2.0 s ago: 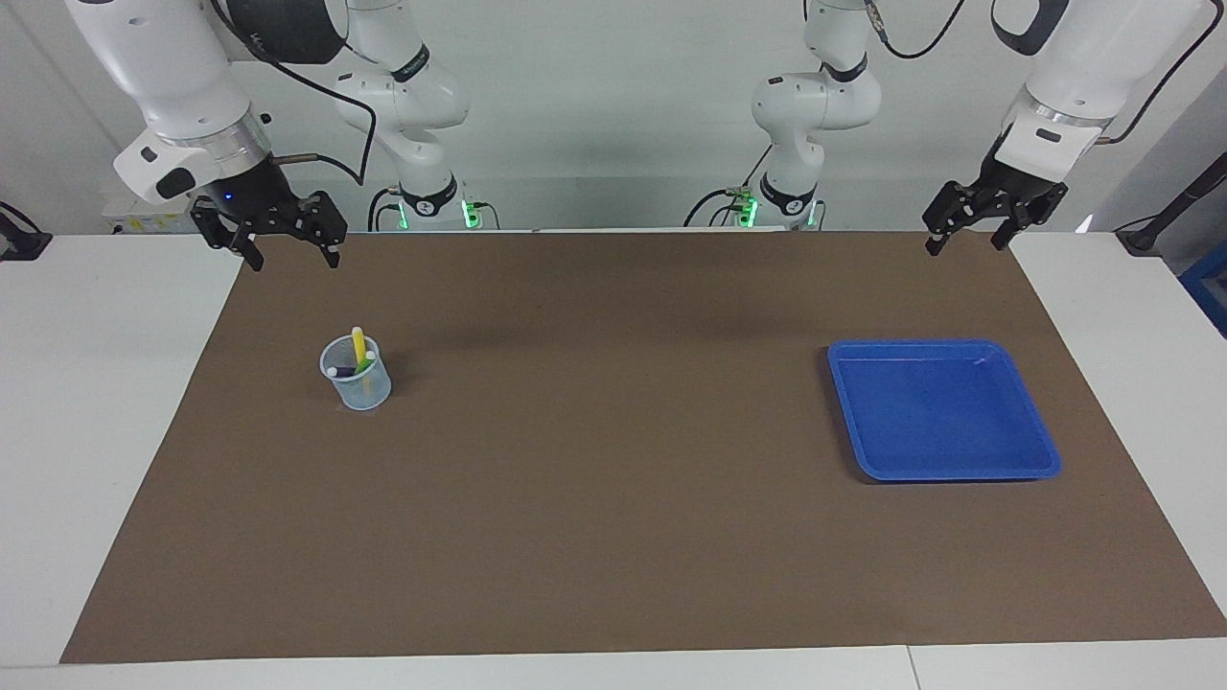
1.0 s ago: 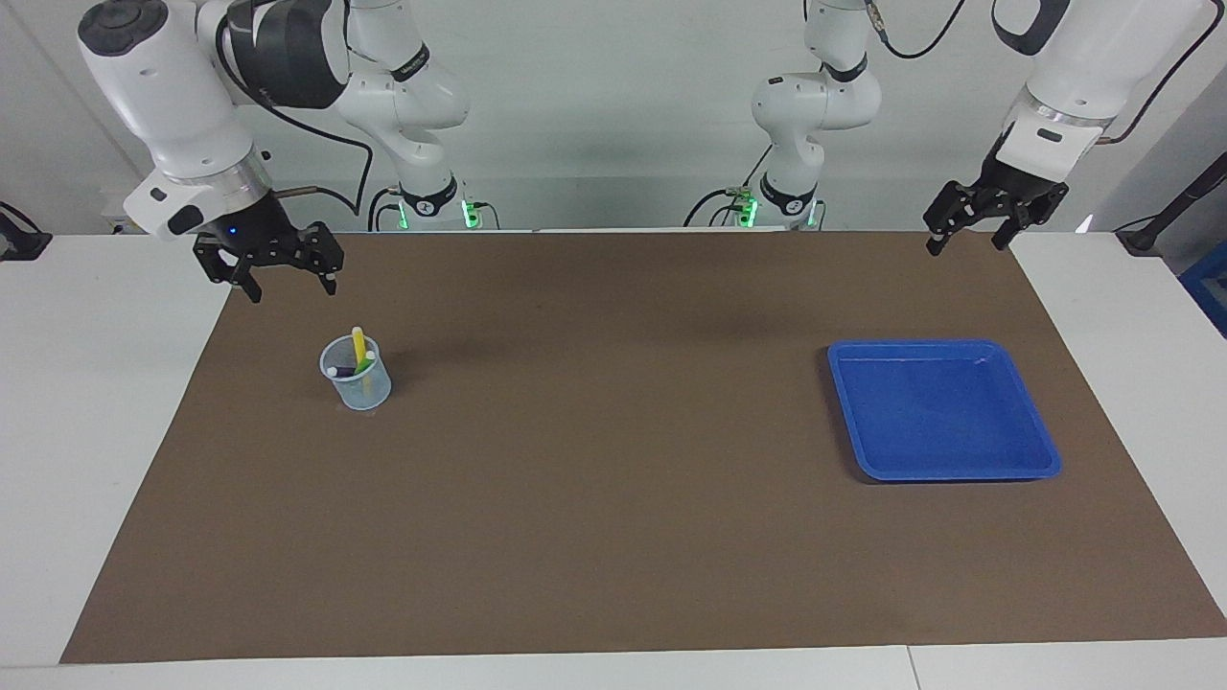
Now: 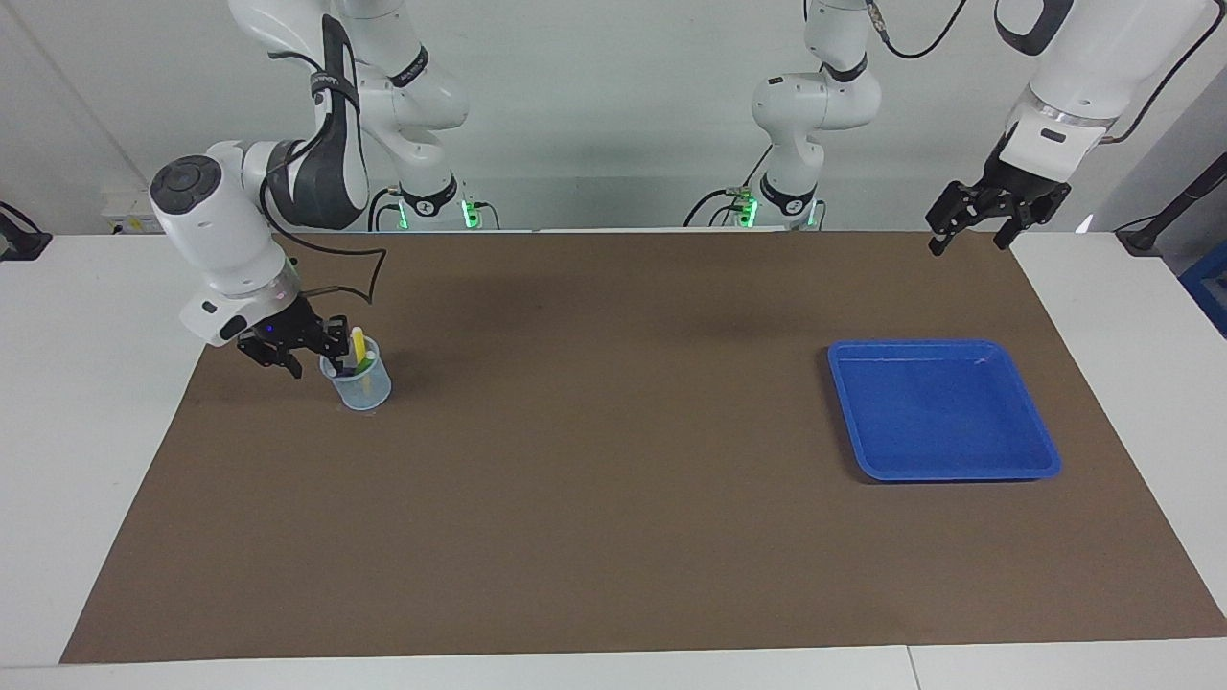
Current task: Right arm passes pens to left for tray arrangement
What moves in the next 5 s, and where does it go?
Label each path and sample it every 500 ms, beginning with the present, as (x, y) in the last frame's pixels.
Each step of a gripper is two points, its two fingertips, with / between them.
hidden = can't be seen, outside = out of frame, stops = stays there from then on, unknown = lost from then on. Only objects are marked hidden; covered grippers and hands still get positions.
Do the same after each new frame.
purple pen: (353, 381) (353, 381) (353, 381) (353, 381) (353, 381) (351, 380) (314, 332) (390, 309) (527, 316) (621, 302) (661, 284)
robot's left gripper: (938, 249)/(999, 243) (928, 247)/(989, 241) (926, 245)/(987, 240) (921, 240)/(981, 235) (911, 236)/(970, 230) (818, 238)/(856, 223) (752, 256)/(754, 228) (756, 257)/(739, 219) (752, 259)/(728, 218) (693, 260)/(666, 221) (678, 272)/(645, 237)
robot's right gripper: (301, 376)/(340, 370) (312, 390)/(351, 384) (316, 384)/(352, 378) (322, 384)/(347, 380) (323, 381)/(347, 377) (330, 378)/(341, 377) (301, 339)/(313, 337) (360, 311)/(371, 309) (497, 318)/(507, 318) (607, 289)/(616, 289) (641, 276)/(651, 275)

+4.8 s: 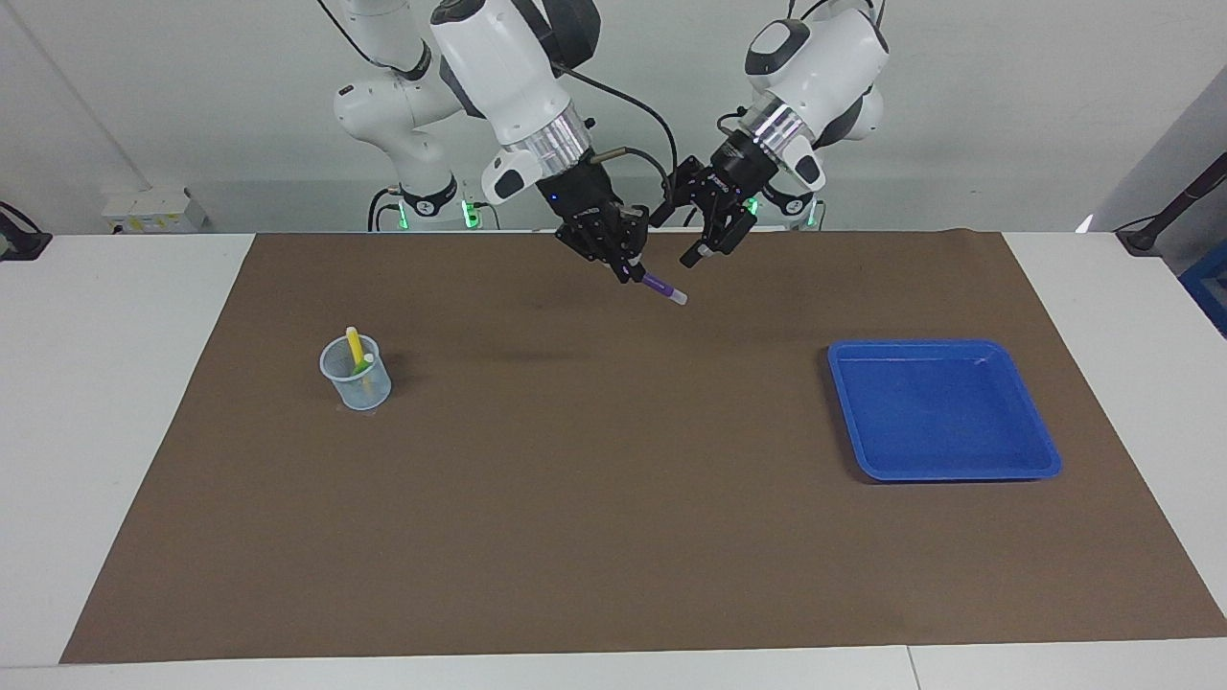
purple pen: (658, 286) (666, 280) (665, 279) (662, 278) (652, 273) (671, 268) (731, 263) (816, 266) (881, 294) (898, 344) (899, 380)
robot's left gripper: (683, 263)/(651, 226) (664, 283)/(632, 248) (660, 285)/(638, 261) (655, 281)/(649, 275) (641, 274)/(635, 268) (654, 276)/(652, 270) (714, 257)/(718, 253) (807, 261)/(815, 260) (870, 282)/(879, 282) (888, 337)/(897, 337) (888, 376)/(897, 375)
robot's right gripper: (631, 280)/(640, 279) (641, 275)/(651, 274) (638, 276)/(648, 275) (635, 273)/(645, 272) (600, 281)/(642, 276) (468, 322)/(528, 305) (389, 340)/(443, 315) (345, 365)/(386, 338) (352, 371)/(381, 349) (350, 374)/(374, 355) (354, 376)/(376, 359)

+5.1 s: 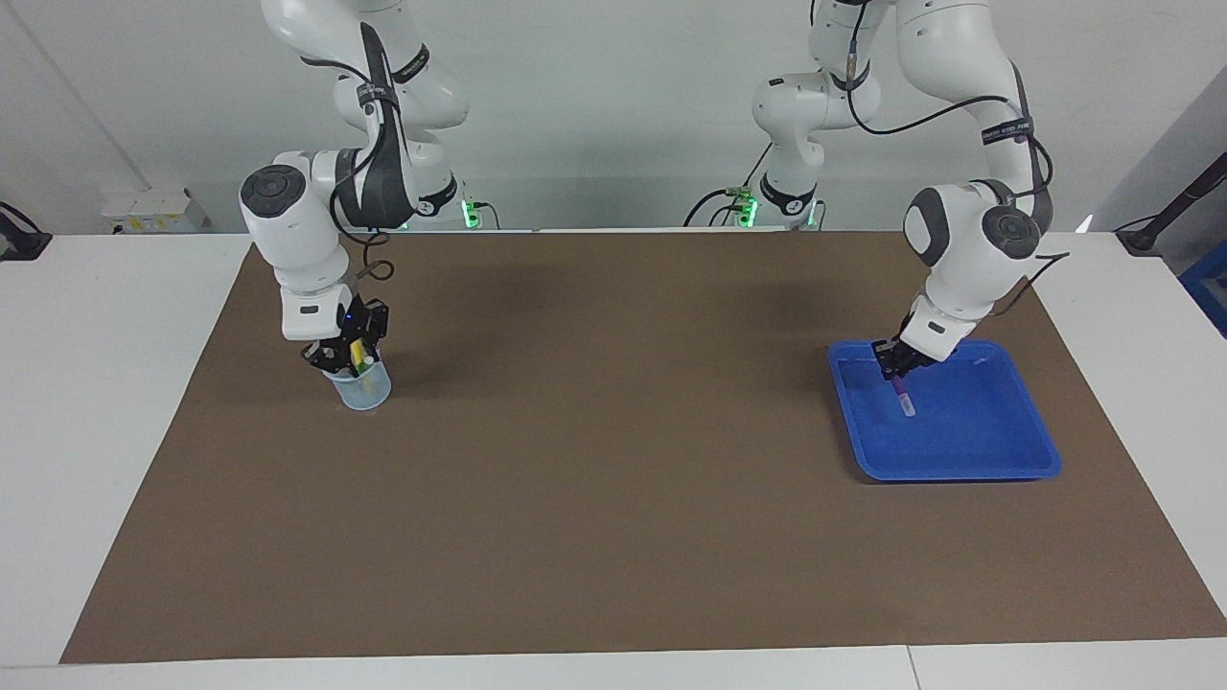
purple pen: (899, 385) (895, 410) stops
green pen: (362, 376) (355, 371) (319, 320) (420, 296) (568, 288) (655, 293) stops
robot's left gripper: (887, 381)/(896, 380) (883, 403)/(892, 402) (875, 407)/(902, 404) (868, 393)/(915, 387) (829, 361)/(859, 333) (780, 349)/(778, 302) (747, 327)/(724, 278) (686, 318)/(660, 269) (653, 310)/(629, 267) (653, 305)/(631, 267) (649, 300)/(636, 276)
robot's right gripper: (357, 374)/(373, 361) (348, 366)/(356, 360) (315, 320)/(326, 314) (391, 290)/(402, 286) (536, 281)/(546, 279) (622, 280)/(631, 278) (636, 286)/(646, 283) stops

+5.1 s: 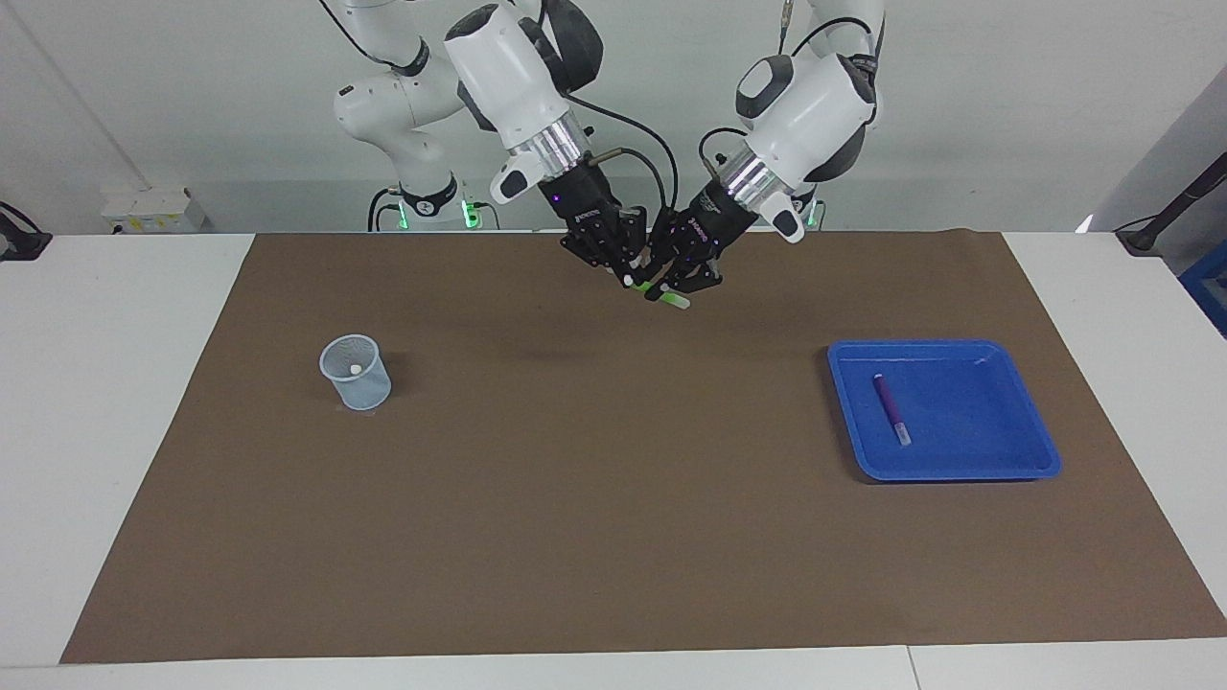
green pen: (658, 293) (656, 289) (654, 288) (698, 289) (776, 283) (847, 292) (908, 328) (927, 365) (930, 392) (930, 406) (930, 405)
yellow pen: (359, 381) (359, 381) (359, 381) (359, 381) (359, 381) (359, 381) (359, 381) (358, 380) (357, 376) (365, 322) (542, 321)
robot's left gripper: (648, 297)/(641, 285) (644, 293)/(639, 284) (643, 291)/(638, 283) (690, 292)/(689, 284) (765, 277)/(770, 273) (843, 283)/(852, 282) (899, 319)/(908, 318) (917, 358)/(926, 357) (917, 386)/(926, 385) (917, 399)/(926, 398) (904, 398)/(936, 394)
robot's right gripper: (633, 285)/(642, 283) (628, 285)/(641, 283) (577, 293)/(627, 284) (465, 315)/(518, 301) (364, 342)/(407, 327) (342, 368)/(382, 352) (339, 378)/(379, 362) (352, 375)/(369, 368) (346, 369)/(356, 365) (349, 321)/(361, 317) (521, 319)/(532, 315)

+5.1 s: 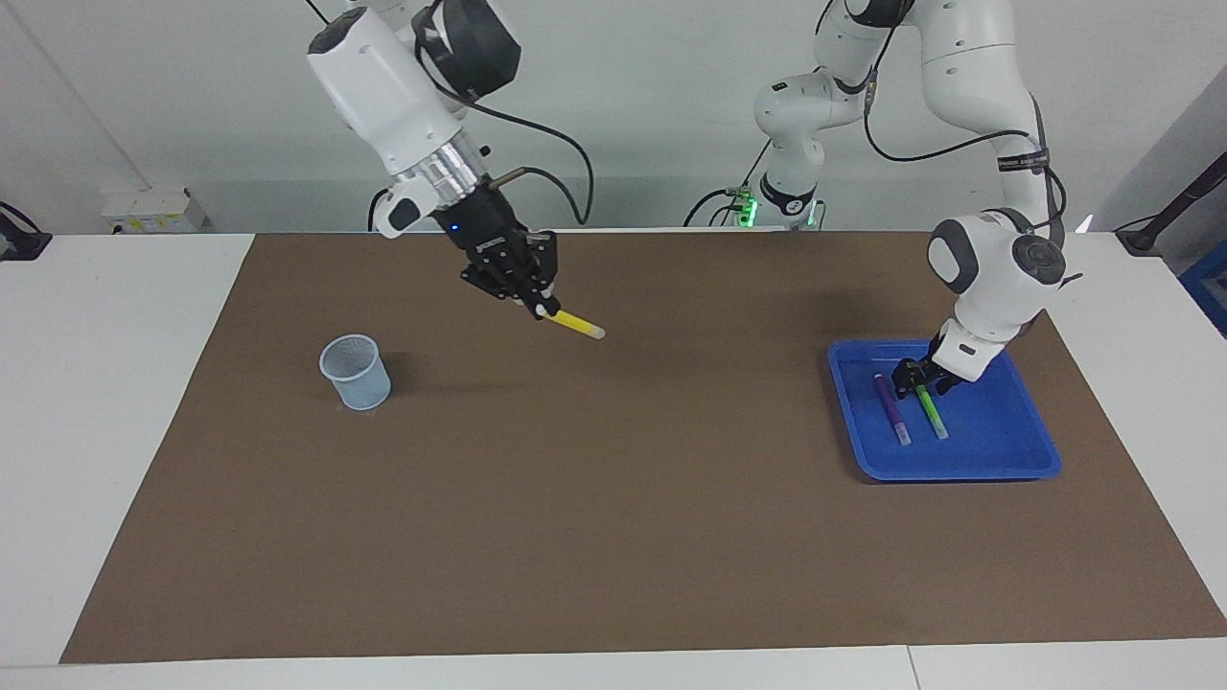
yellow pen: (569, 322) (649, 311) (663, 313) (677, 316) stops
robot's left gripper: (901, 396)/(939, 392) (906, 368)/(949, 357) (834, 360)/(854, 323) (778, 353)/(772, 303) (757, 324)/(739, 271) (709, 325)/(687, 273) (689, 323)/(663, 275) (690, 325)/(666, 283) (684, 326)/(660, 287) (678, 322)/(664, 299) (676, 318)/(670, 309)
robot's right gripper: (547, 316)/(558, 313) (617, 304)/(626, 302) (650, 306)/(659, 303) stops

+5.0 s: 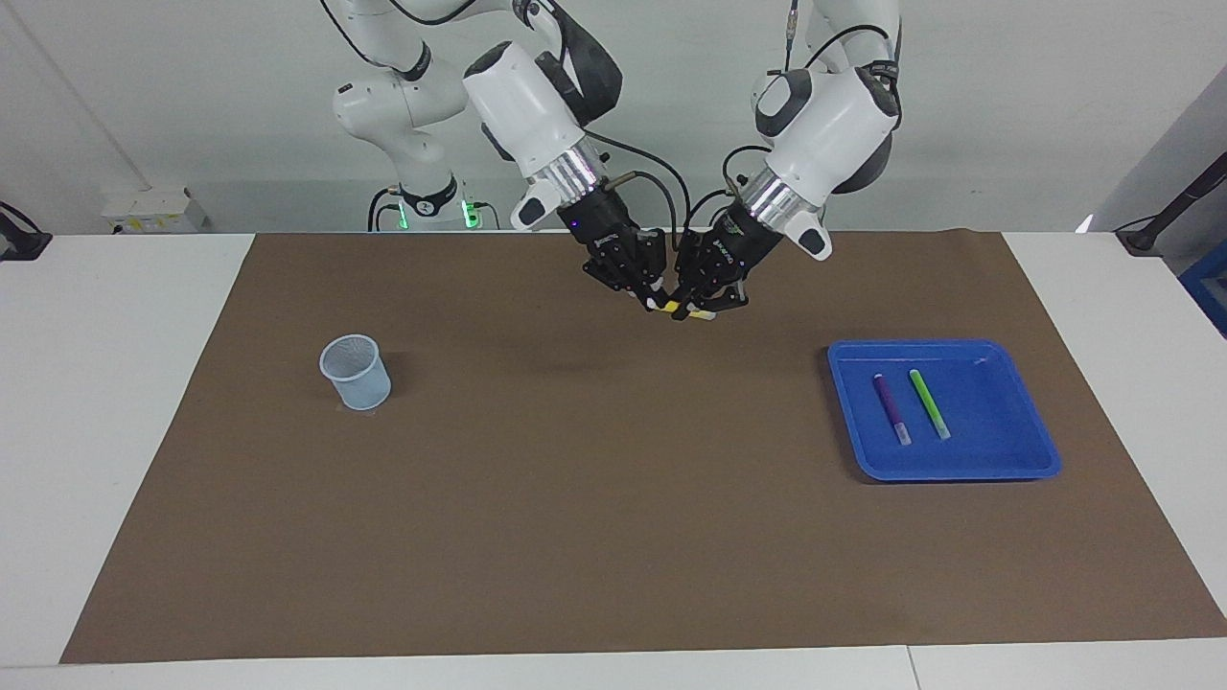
yellow pen: (683, 310) (689, 312) (730, 312) (800, 312) (875, 309) (935, 321) (955, 358) (956, 394) (964, 403) (973, 406) (978, 406)
robot's left gripper: (676, 318)/(670, 309) (678, 319)/(673, 310) (718, 323)/(715, 314) (783, 317)/(784, 310) (866, 308)/(873, 305) (925, 318)/(934, 317) (949, 357)/(959, 356) (946, 388)/(955, 387) (954, 398)/(963, 398) (967, 400)/(976, 399) (968, 403)/(977, 402)
robot's right gripper: (656, 309)/(665, 306) (640, 313)/(669, 305) (596, 314)/(648, 305) (511, 318)/(571, 311) (397, 302)/(464, 295) (354, 292)/(424, 283) (346, 294)/(414, 287) (310, 294)/(379, 290) (295, 284)/(366, 281) stops

